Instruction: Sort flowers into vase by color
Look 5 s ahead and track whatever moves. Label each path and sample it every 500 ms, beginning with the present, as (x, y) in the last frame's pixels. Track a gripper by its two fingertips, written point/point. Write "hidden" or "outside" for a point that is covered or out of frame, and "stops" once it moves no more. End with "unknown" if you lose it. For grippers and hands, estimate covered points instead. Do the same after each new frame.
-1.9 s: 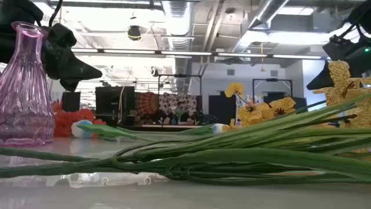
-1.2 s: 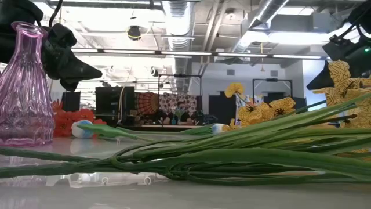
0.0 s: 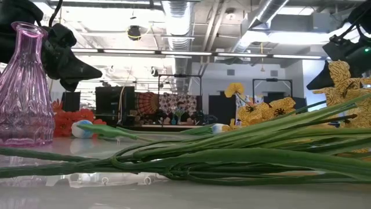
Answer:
robot's left gripper: (100, 76)/(100, 76) (101, 76)/(101, 76) (100, 70)/(100, 70) (100, 27)/(100, 27) (111, 43)/(111, 43) (124, 46)/(124, 46) (95, 82)/(96, 82) (89, 82)/(90, 81) (87, 81)/(87, 79) stops
robot's right gripper: (308, 88)/(308, 89) (308, 88)/(308, 89) (296, 63)/(296, 64) (286, 19)/(286, 20) outside outside (162, 26)/(162, 28) outside (38, 36)/(43, 41) outside outside/(7, 152)

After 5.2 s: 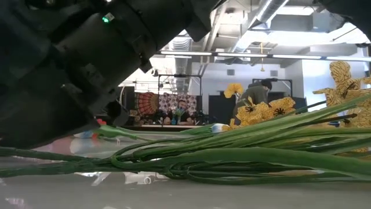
yellow flower bunch with long green leaves: (238, 131) (238, 132) (223, 129) hidden hidden hidden hidden (27, 13) (24, 18) (22, 21) (26, 21)
robot's left gripper: (87, 82)/(87, 80) (87, 82)/(87, 81) (89, 81)/(89, 80) (91, 83)/(92, 82) (93, 84)/(94, 82) (88, 86)/(89, 84) (79, 91)/(79, 90) (75, 92)/(76, 91) stops
robot's right gripper: outside outside (94, 80)/(95, 81) outside outside outside outside outside outside outside outside

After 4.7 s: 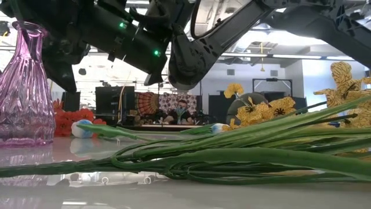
yellow flower bunch with long green leaves: (23, 23) (28, 19) (30, 17) stops
red flower bunch: (77, 122) (77, 122) (77, 122) (77, 122) (77, 122) (80, 113) (87, 97) (93, 82) (93, 62) (90, 41) (89, 34)
robot's left gripper: (74, 92)/(75, 91) (74, 92)/(75, 91) (75, 92)/(75, 91) (82, 92)/(84, 91) (98, 112)/(101, 111) (99, 131)/(111, 129) (106, 130)/(108, 130) (128, 80)/(129, 79) (128, 53)/(128, 52) (133, 42)/(133, 41) (134, 37)/(134, 36)
robot's right gripper: outside outside (125, 25)/(123, 32) (140, 60)/(139, 61) (159, 72)/(157, 73) (157, 71)/(155, 72) (175, 74)/(173, 77) (163, 69)/(160, 68) (139, 40)/(136, 35) (144, 46)/(142, 39) (139, 43)/(138, 40)

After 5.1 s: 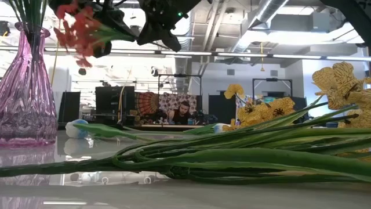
red flower bunch: (89, 33) (104, 13) hidden hidden hidden hidden hidden (54, 10) (52, 9) (57, 10) (60, 8)
robot's left gripper: (134, 38)/(135, 36) (125, 45)/(129, 34) (103, 63)/(109, 55) (104, 71)/(106, 61) (101, 73)/(101, 61) (100, 72)/(100, 60) (100, 73)/(100, 60) (100, 73)/(99, 61) (96, 76)/(95, 64) stops
robot's right gripper: (139, 42)/(138, 41) (156, 49)/(155, 49) outside outside outside outside outside outside outside outside/(56, 9) outside

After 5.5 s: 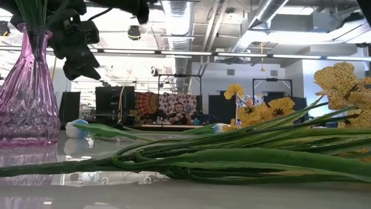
red flower bunch: (61, 5) (94, 50) (126, 96) (135, 120) (129, 123) (129, 123) (121, 118) (132, 99) (136, 108) (140, 118) (133, 118)
robot's left gripper: (99, 77)/(98, 66) (100, 75)/(98, 65) (113, 19)/(103, 0) (119, 34)/(111, 15) (111, 67)/(113, 53) (107, 66)/(106, 50) (103, 68)/(102, 53) (103, 54)/(101, 37) (108, 54)/(107, 38) (107, 56)/(107, 40) (107, 57)/(107, 41)
robot's right gripper: outside outside/(82, 10) outside/(85, 14) (98, 16)/(104, 30) (128, 86)/(142, 97) (112, 121)/(126, 131) (124, 124)/(125, 124) (146, 61)/(146, 61) (154, 102)/(166, 107) (144, 125)/(163, 132) (148, 131)/(149, 131)

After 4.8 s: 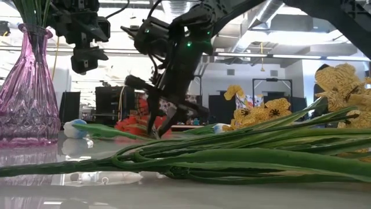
pink glass vase: (28, 93) (28, 93) (28, 93) (28, 93) (28, 93) (28, 93) (30, 94) (37, 95) (44, 95) (50, 95) (53, 96)
yellow flower bunch with long green leaves: (34, 18) (34, 18) (34, 18) (34, 18) (34, 18) (34, 18) (37, 18) (45, 19) (51, 19) (56, 20) (59, 20)
red flower bunch: (142, 123) (137, 87) (148, 44) hidden hidden hidden (64, 13) (64, 13) (64, 14) (63, 16) (63, 17)
robot's left gripper: (107, 57)/(107, 41) (107, 56)/(106, 40) (105, 57)/(106, 42) (107, 61)/(109, 47) (107, 62)/(109, 48) (103, 62)/(106, 48) (102, 62)/(104, 48) (102, 62)/(105, 48) (102, 62)/(104, 48) (102, 62)/(104, 47) (112, 56)/(111, 43)
robot's right gripper: (147, 136)/(158, 139) (151, 99)/(153, 100) (143, 15)/(144, 16) outside outside outside outside outside outside outside/(74, 5) outside/(134, 25)

